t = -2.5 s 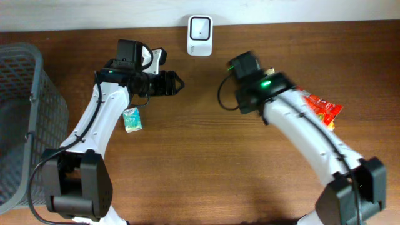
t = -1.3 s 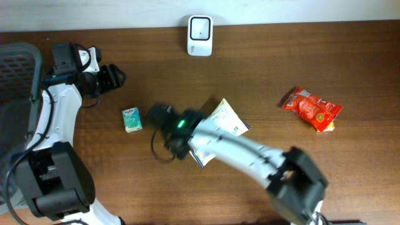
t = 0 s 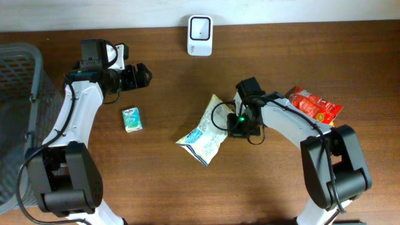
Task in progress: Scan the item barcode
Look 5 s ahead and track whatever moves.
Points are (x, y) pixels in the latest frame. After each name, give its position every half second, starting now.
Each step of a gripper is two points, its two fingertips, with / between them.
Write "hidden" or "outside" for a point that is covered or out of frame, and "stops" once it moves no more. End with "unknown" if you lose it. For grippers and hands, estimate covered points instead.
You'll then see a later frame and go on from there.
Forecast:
pale yellow snack bag: (208, 130) (207, 128) (208, 125) (215, 120) (215, 118) (220, 112) (216, 113) (205, 115) (201, 111) (215, 89) (217, 89)
robot's right gripper: (230, 134)/(230, 134) (212, 99)/(213, 99) (199, 129)/(199, 129) (189, 122)/(201, 121) (210, 145)/(224, 142) (225, 112)/(241, 108) (234, 103)/(249, 104) (213, 111)/(216, 112) (216, 109)/(216, 109) (224, 82)/(224, 82) (224, 81)/(224, 81)

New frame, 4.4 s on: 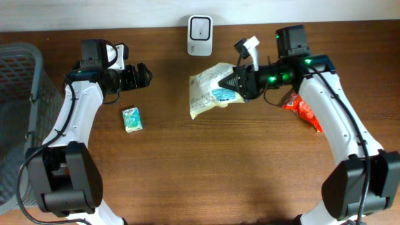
pale yellow snack bag: (214, 89) (217, 89) (219, 90) (213, 106) (208, 121) (207, 123) (204, 127) (200, 126) (199, 105) (198, 73) (200, 56)
robot's right gripper: (221, 83)/(221, 83) (225, 82)/(225, 82) (222, 85)/(222, 85) (212, 112)/(214, 110) (240, 95)/(258, 85) (214, 121)/(225, 101) (211, 126)/(220, 105) (209, 125)/(211, 123) (205, 109)/(205, 109) (208, 73)/(209, 73) (218, 63)/(219, 63)

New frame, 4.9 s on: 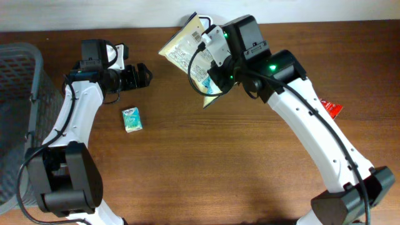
pale yellow snack bag: (195, 60) (214, 46) (232, 32) (245, 57) (246, 82) (233, 92) (221, 101) (215, 96) (213, 93) (205, 96) (209, 82)
robot's right gripper: (214, 66)/(214, 66) (243, 43)/(243, 43) (239, 22)/(239, 22) (236, 73)/(236, 72) (250, 78)/(250, 78) (232, 97)/(233, 93) (198, 137)/(207, 117) (211, 105)/(226, 87) (217, 100)/(222, 86) (216, 112)/(216, 112) (214, 85)/(214, 85)

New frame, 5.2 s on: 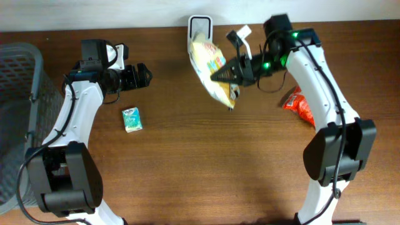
pale yellow snack bag: (213, 71) (216, 25) (213, 33) (209, 41) (211, 43) (215, 43) (226, 49) (304, 86) (283, 148) (281, 151) (279, 153)
robot's left gripper: (126, 81)/(151, 75) (126, 81)/(151, 75) (126, 81)/(151, 75) (126, 81)/(151, 75) (126, 81)/(151, 75) (126, 81)/(151, 75) (126, 81)/(151, 75) (126, 81)/(151, 75) (126, 81)/(151, 75) (126, 81)/(151, 75) (118, 71)/(142, 64)
robot's right gripper: (212, 77)/(212, 77) (218, 24)/(218, 24) (215, 44)/(215, 44) (213, 49)/(213, 49) (217, 46)/(217, 46) (219, 43)/(220, 43) (234, 54)/(234, 54) (305, 89)/(307, 89) (291, 80)/(310, 81) (229, 79)/(246, 75) (175, 104)/(186, 99)

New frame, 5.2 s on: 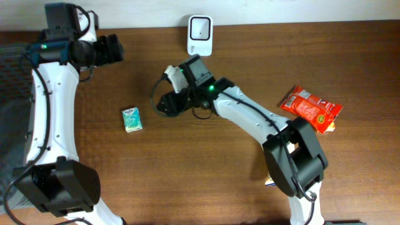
small teal tissue pack: (132, 119) (131, 120) (130, 120) (130, 121) (144, 118) (166, 112) hidden hidden (224, 108) (220, 111) (217, 115)
robot's left gripper: (92, 57)/(120, 49) (79, 60)/(109, 50) (77, 63)/(110, 52) stops
robot's right gripper: (156, 107)/(168, 101) (125, 126)/(137, 117) (127, 122)/(139, 114) (132, 122)/(137, 118) (138, 125)/(138, 125) (212, 90)/(212, 90) (226, 108)/(226, 108) (196, 117)/(207, 106) (230, 99)/(239, 90) (225, 110)/(228, 106) (218, 112)/(218, 112)

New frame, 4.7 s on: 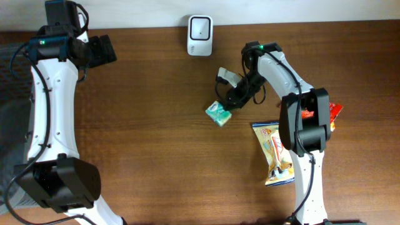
small teal tissue pack: (218, 113) (216, 116) (219, 119) (219, 119) (217, 119) (198, 97) (201, 58) (202, 38) hidden hidden hidden
robot's right gripper: (224, 109)/(225, 109) (214, 110)/(219, 107) (215, 114)/(223, 110) (221, 118)/(230, 114) (221, 119)/(222, 119) (203, 96)/(203, 96) (207, 53)/(207, 53) (207, 33)/(207, 32) (209, 9)/(209, 9) (210, 22)/(210, 22) (214, 24)/(214, 24)

